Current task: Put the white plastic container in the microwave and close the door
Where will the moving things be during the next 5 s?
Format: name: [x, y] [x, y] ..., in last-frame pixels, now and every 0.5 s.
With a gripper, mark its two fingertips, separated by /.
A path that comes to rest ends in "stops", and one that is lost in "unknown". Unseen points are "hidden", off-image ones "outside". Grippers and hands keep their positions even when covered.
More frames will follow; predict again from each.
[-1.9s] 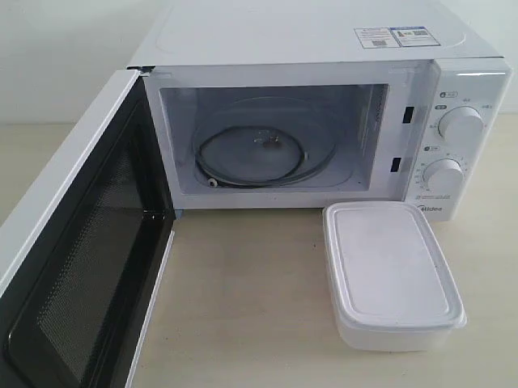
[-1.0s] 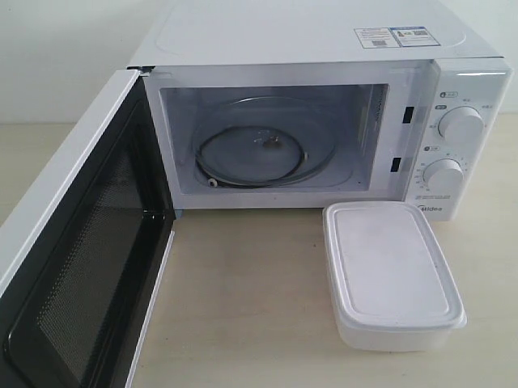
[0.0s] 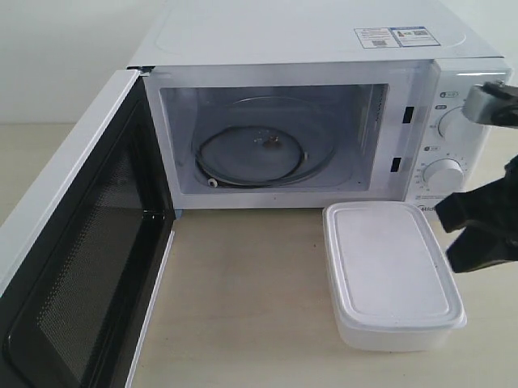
white plastic container: [392, 275] [392, 275] [392, 275] [392, 275] [392, 275] [392, 275] [383, 266] [359, 244] [324, 226] [316, 253] [304, 274]
robot's right gripper: [454, 260]/[454, 260] [446, 188]/[446, 188] [451, 225]/[451, 225] [447, 213]/[461, 225] [436, 213]/[468, 240] [412, 243]/[447, 265] [409, 256]/[423, 266] [409, 222]/[414, 225] [378, 218]/[383, 221] [395, 256]/[400, 258] [389, 280]/[394, 282]

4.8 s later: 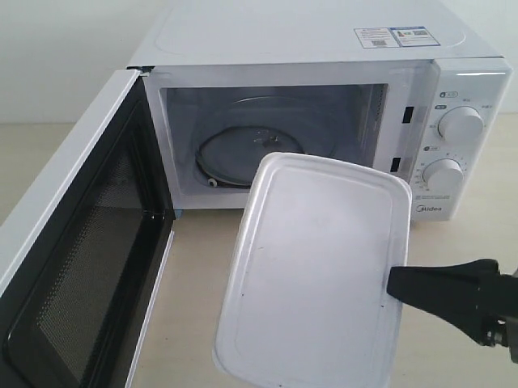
white plastic container: [315, 276] [288, 269] [261, 262] [261, 229] [266, 196] [268, 171] [272, 150] [272, 142] [259, 145] [258, 154] [258, 154]
robot's right gripper: [391, 279]/[395, 281] [368, 295]/[374, 296] [330, 262]/[338, 263] [284, 247]/[291, 252] [327, 211]/[332, 217] [293, 187]/[297, 194] [295, 169]/[298, 176] [284, 153]/[286, 160] [271, 151]/[281, 174] [260, 169]/[284, 177] [237, 193]/[237, 192]

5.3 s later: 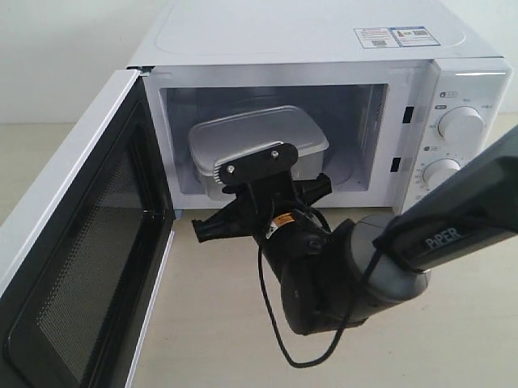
white plastic container: [258, 153] [255, 145] [253, 140] stops
robot's right gripper: [242, 176]/[242, 176] [256, 160]/[256, 160] [266, 153]/[266, 153] [285, 174]/[285, 174] [298, 293]/[299, 293] outside outside outside [511, 135]/[511, 135] outside outside

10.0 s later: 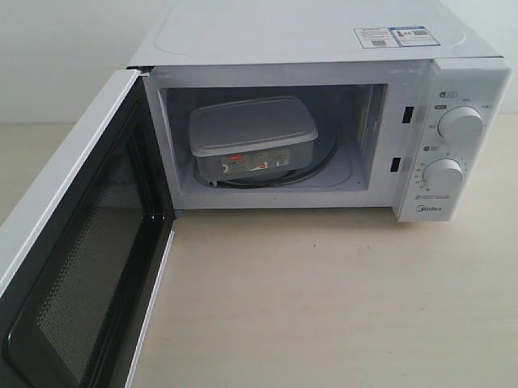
microwave door: [85, 251] [85, 251] [100, 257] [222, 237] [281, 202] [288, 181] [286, 176] stops
robot's left gripper: outside outside [69, 238]/[70, 240] [204, 200]/[206, 202] [243, 147]/[245, 148] [179, 150]/[181, 152] [41, 123]/[43, 126] [7, 110]/[9, 113] [3, 99]/[5, 102] stops
robot's right gripper: outside outside outside outside outside outside outside outside outside [393, 173]/[394, 173] [432, 54]/[432, 54]

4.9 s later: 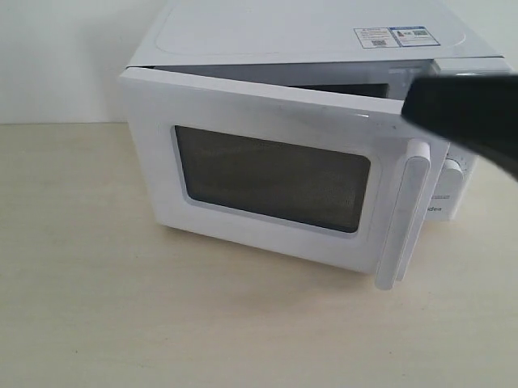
microwave door: [286, 174] [286, 174] [286, 174] [286, 174] [286, 174] [286, 174] [286, 172] [284, 164] [281, 154] [278, 150] [276, 147]
robot's right gripper: [408, 94]/[408, 94] outside outside [467, 167]/[467, 167] [293, 166]/[293, 166] [316, 160]/[317, 160] [351, 154]/[351, 154] [378, 127]/[378, 127] [374, 114]/[374, 114] [373, 102]/[373, 103] [378, 101]/[378, 101]

